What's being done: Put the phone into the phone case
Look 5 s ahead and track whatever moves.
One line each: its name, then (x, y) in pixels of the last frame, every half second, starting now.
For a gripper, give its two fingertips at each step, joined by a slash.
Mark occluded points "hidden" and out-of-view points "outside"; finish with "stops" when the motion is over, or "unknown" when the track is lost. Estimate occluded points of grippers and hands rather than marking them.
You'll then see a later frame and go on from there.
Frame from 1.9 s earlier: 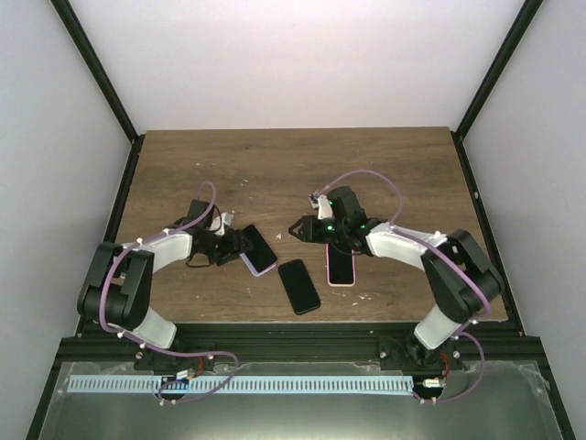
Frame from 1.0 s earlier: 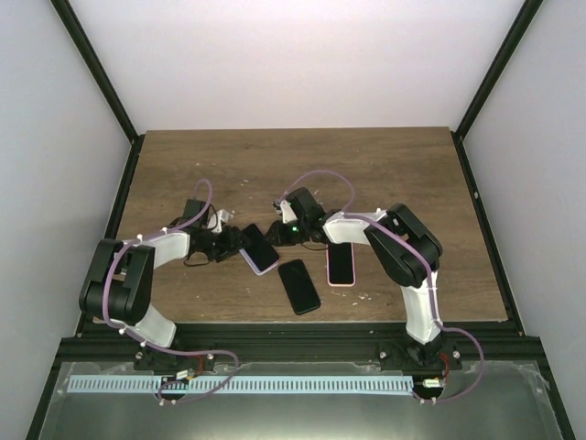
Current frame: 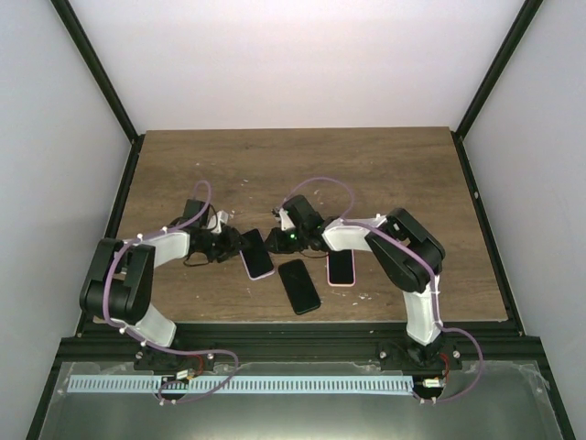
black phone: (256, 253) (255, 254) (255, 252) (254, 252) (252, 253) (252, 254) (253, 256) (254, 257) (255, 250) (255, 240) (255, 233)
lavender phone case: (256, 255) (255, 256) (255, 254) (254, 253) (252, 253) (252, 254) (253, 256) (254, 257) (255, 250) (255, 240) (255, 233)
robot's left gripper: (240, 250)/(250, 244) (239, 253)/(248, 246) (243, 257)/(249, 252) (243, 258)/(249, 252) (243, 260)/(249, 254) (242, 261)/(249, 256) (243, 262)/(249, 256) (243, 262)/(249, 256) (241, 263)/(250, 255) (242, 241)/(249, 232) (248, 230)/(248, 227)
robot's right gripper: (263, 248)/(267, 248) (259, 250)/(270, 250) (254, 248)/(266, 250) (253, 241)/(264, 246) (249, 241)/(259, 245) (254, 245)/(258, 247) (255, 254)/(258, 255) (256, 255)/(260, 257) (259, 255)/(261, 255) (264, 238)/(266, 239) (262, 232)/(263, 233)

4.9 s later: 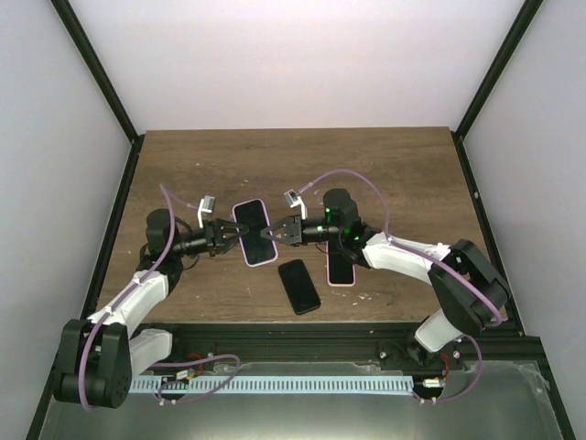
black phone: (255, 233) (255, 231) (256, 233) (256, 233) (255, 234) (254, 234) (264, 246) (267, 247) (268, 247) (265, 248) (256, 249)
lavender phone case: (255, 233) (255, 231) (256, 233) (256, 233) (255, 234) (254, 234) (264, 246) (267, 247) (268, 247) (265, 248) (256, 249)
robot's left gripper: (248, 232)/(248, 228) (248, 227)/(248, 226) (249, 229)/(249, 228) (250, 230)/(250, 229) (249, 229)/(249, 228) (248, 229)/(248, 229) (260, 241)/(260, 241) (262, 243)/(262, 243) (263, 242)/(263, 242) (260, 243)/(261, 242) (248, 243)/(249, 242)
robot's right gripper: (262, 233)/(263, 233) (265, 237)/(268, 239) (269, 247)/(272, 248) (268, 250)/(271, 252) (269, 254)/(270, 255) (269, 253)/(272, 255) (273, 232)/(280, 233) (276, 223)/(279, 223) (279, 223)/(280, 223) (279, 220)/(292, 220) (289, 222)/(309, 222)

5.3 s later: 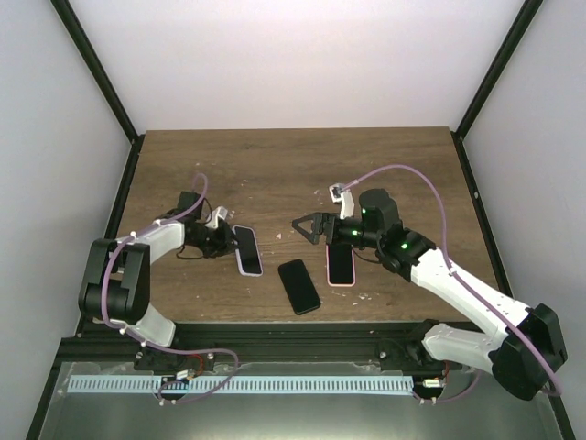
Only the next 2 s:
robot's left gripper: (241, 246)/(243, 245) (232, 251)/(243, 245) (218, 234)/(241, 223) (211, 210)/(232, 208) (213, 214)/(232, 215)
robot's right gripper: (294, 223)/(315, 222) (297, 224)/(321, 225) (314, 224)/(342, 229) (335, 207)/(365, 215) (353, 202)/(382, 208)

